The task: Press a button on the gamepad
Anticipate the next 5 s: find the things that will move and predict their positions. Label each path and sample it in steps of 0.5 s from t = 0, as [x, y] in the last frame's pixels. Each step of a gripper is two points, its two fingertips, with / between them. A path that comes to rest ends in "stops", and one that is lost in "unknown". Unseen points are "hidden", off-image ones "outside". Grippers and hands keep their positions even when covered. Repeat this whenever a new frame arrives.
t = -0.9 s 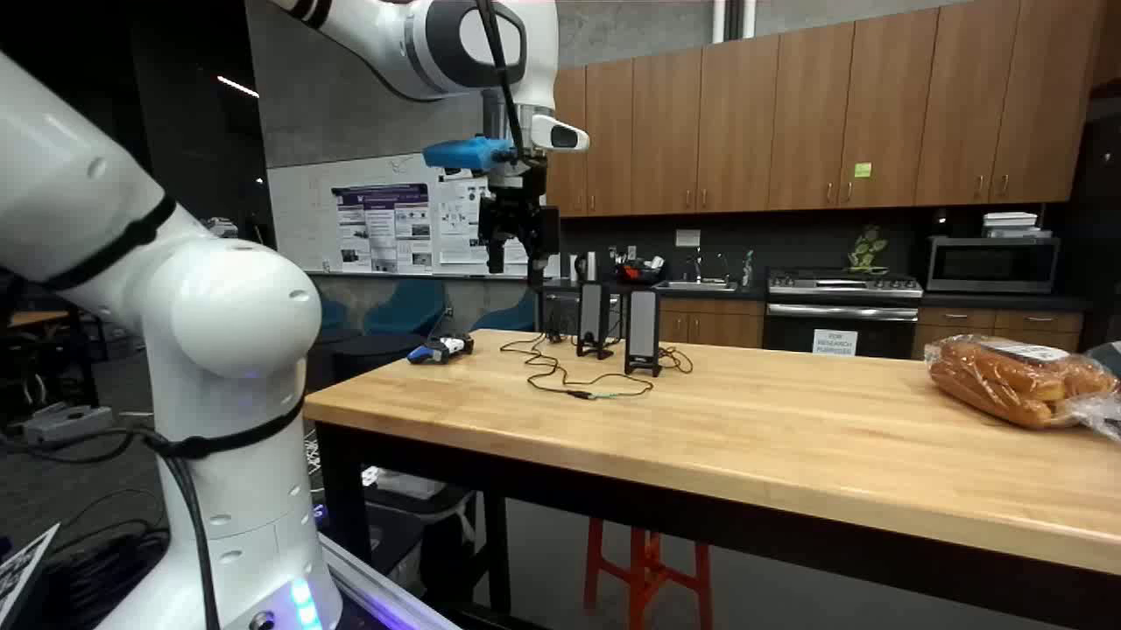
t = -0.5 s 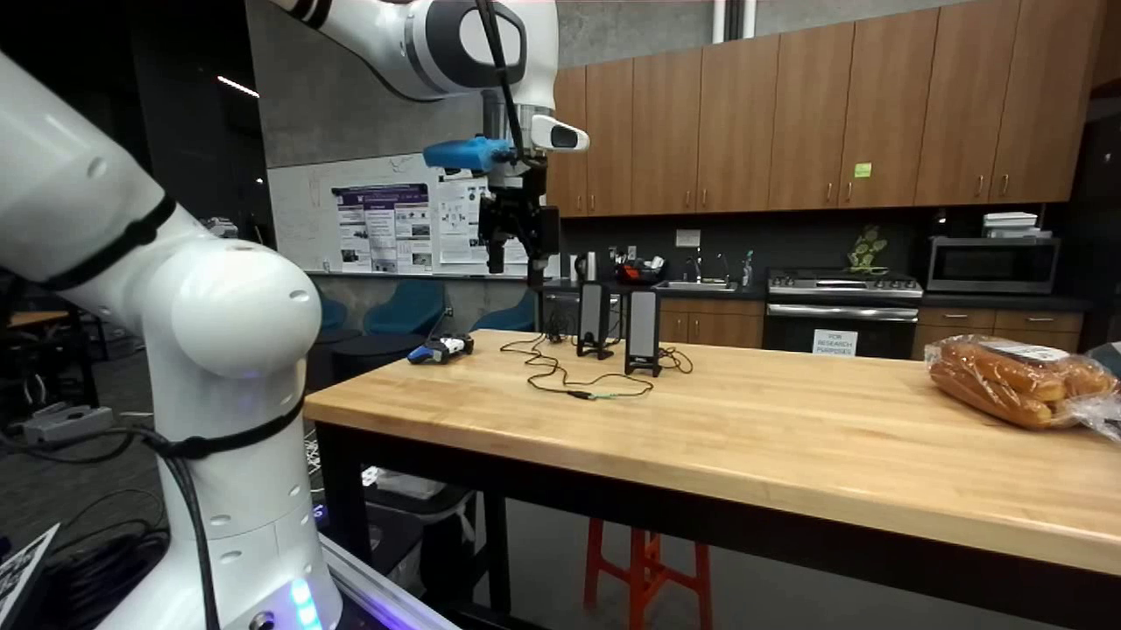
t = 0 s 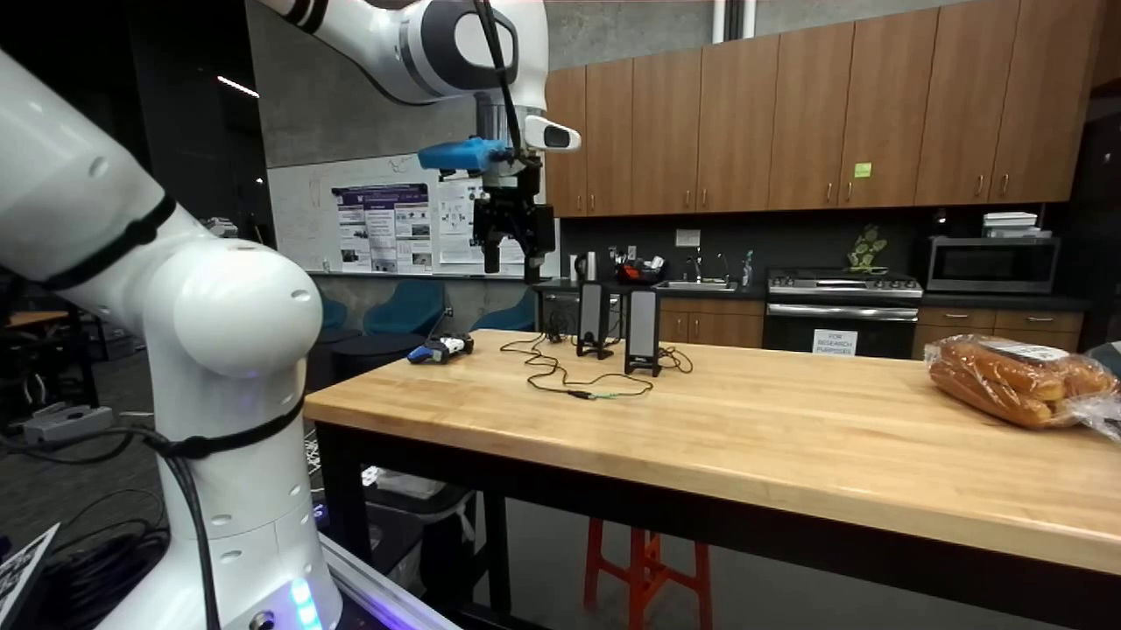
black two-finger gripper: [492, 273]/[532, 283] [468, 278]/[511, 282] [450, 283]/[493, 286] [432, 288]/[476, 290] [435, 302]/[460, 303] [440, 316]/[445, 316] [440, 327]/[446, 327] [441, 338]/[446, 338] stops

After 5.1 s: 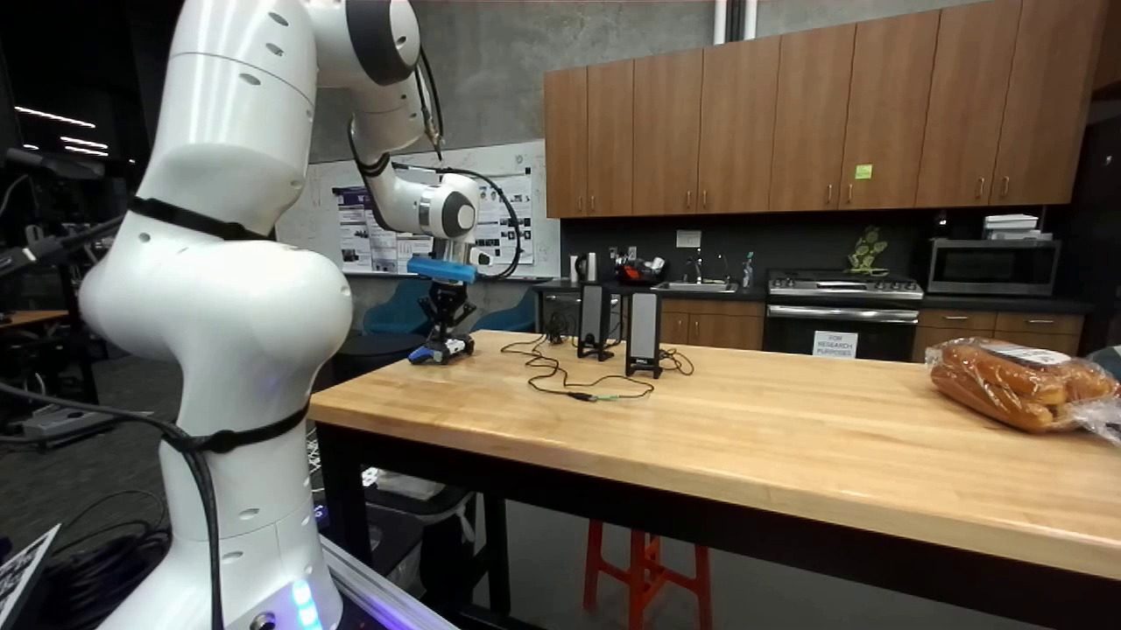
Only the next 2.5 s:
black two-finger gripper: [440, 341]/[445, 341] [438, 344]/[443, 344] [438, 336]/[443, 336] [433, 324]/[454, 327] [429, 312]/[465, 318] [426, 304]/[473, 311]

